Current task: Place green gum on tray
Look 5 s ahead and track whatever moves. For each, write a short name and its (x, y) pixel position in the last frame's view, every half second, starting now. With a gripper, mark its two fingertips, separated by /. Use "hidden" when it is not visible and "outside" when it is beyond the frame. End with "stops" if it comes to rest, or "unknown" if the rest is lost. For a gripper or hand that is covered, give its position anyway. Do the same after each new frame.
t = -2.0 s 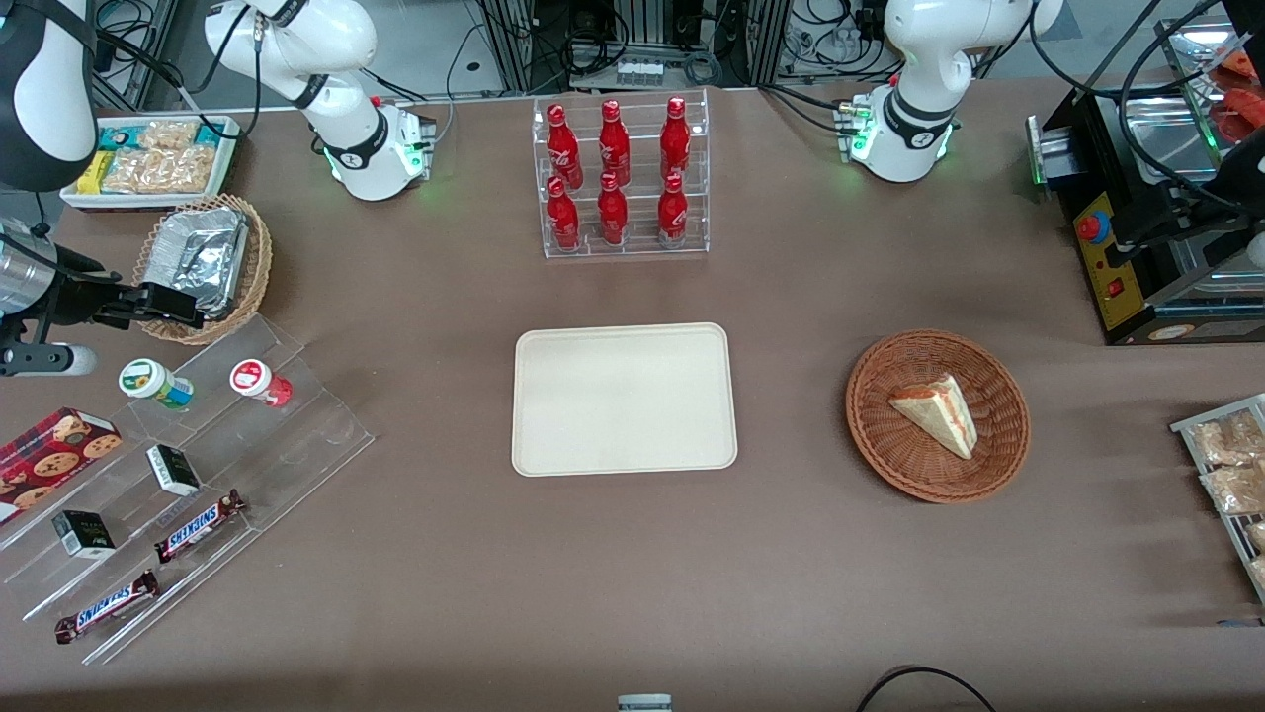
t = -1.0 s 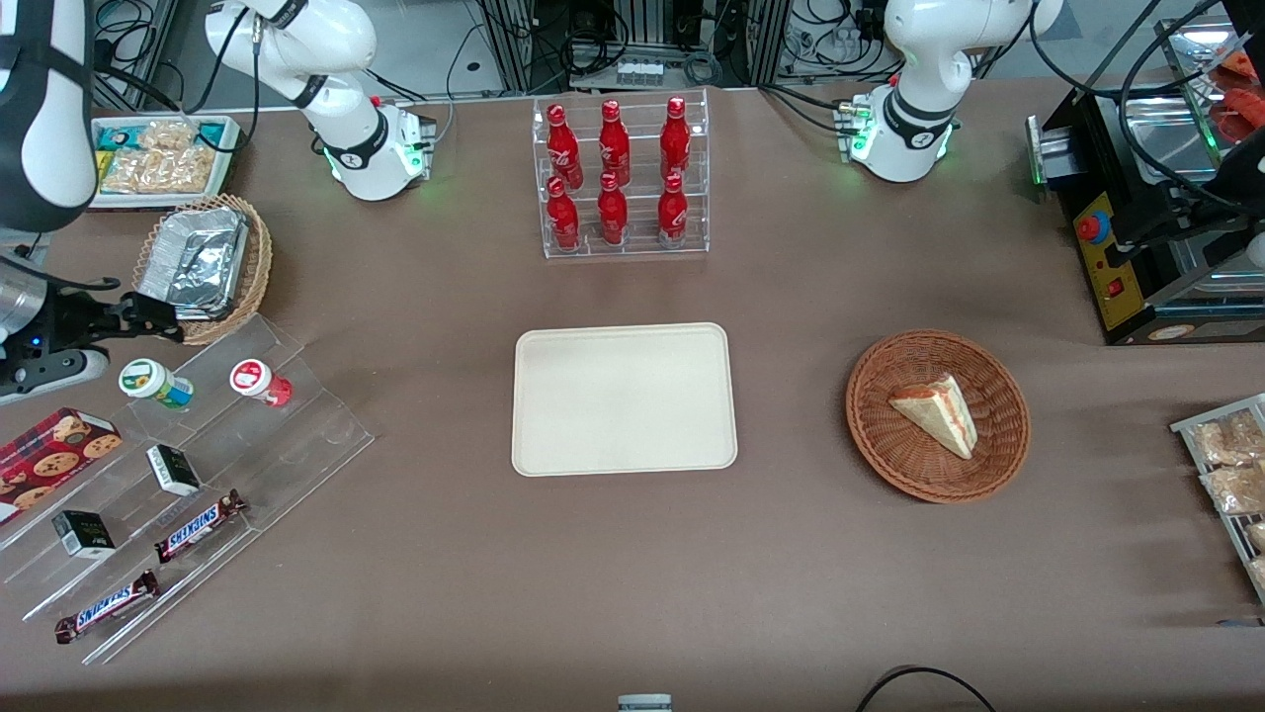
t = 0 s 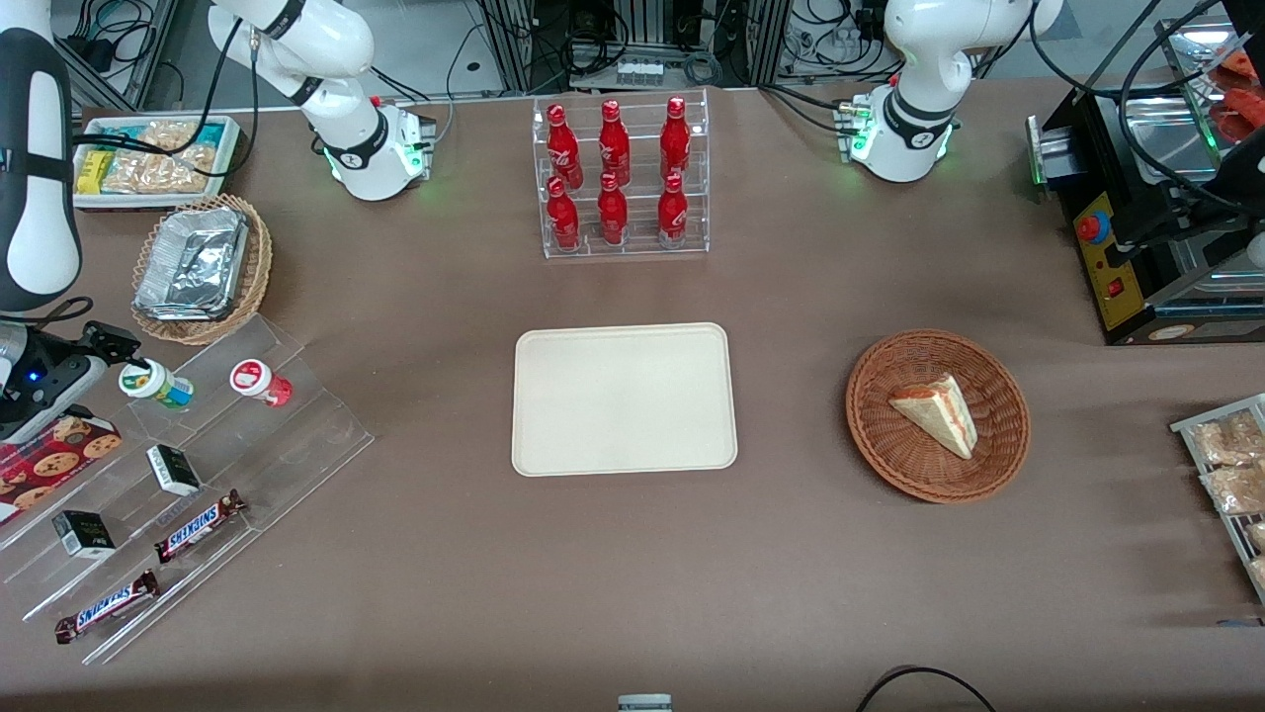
green gum bottle with white lid: (154, 382) (154, 382) (154, 382) (154, 382) (154, 382) (172, 386) (208, 390) (304, 389) (389, 380) hidden hidden
gripper: (92, 412)/(143, 367) (102, 405)/(151, 361) (112, 403)/(160, 360) (122, 403)/(169, 361) (135, 396)/(164, 369) (116, 396)/(147, 367) (180, 400)/(214, 374) (279, 392)/(315, 372) (380, 379)/(417, 366) (478, 382)/(514, 373) (555, 387)/(590, 380)

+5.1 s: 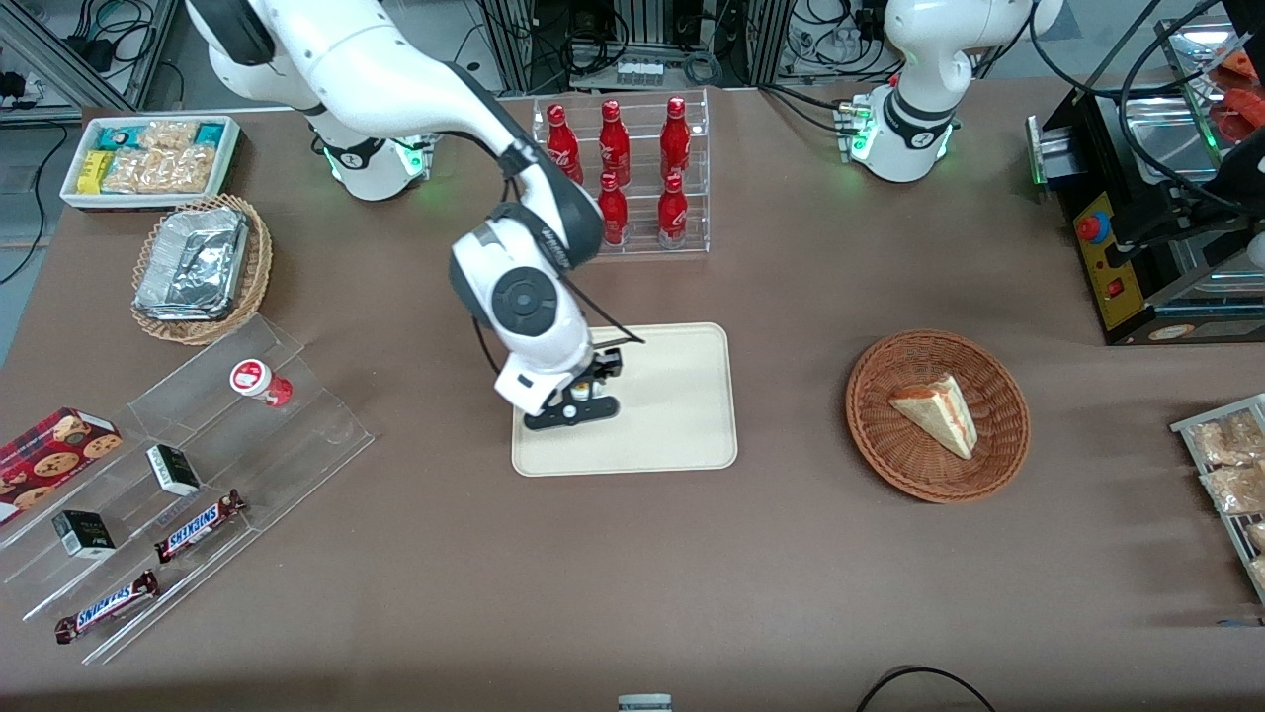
gripper: (566, 386)/(600, 379) (608, 382)/(640, 377) (607, 390)/(639, 386) (606, 395)/(640, 390) (595, 397)/(646, 389) (590, 398)/(642, 390) (573, 368)/(629, 359) (536, 337)/(596, 326) (437, 344)/(502, 337) (293, 357)/(357, 354) (213, 348)/(276, 347)

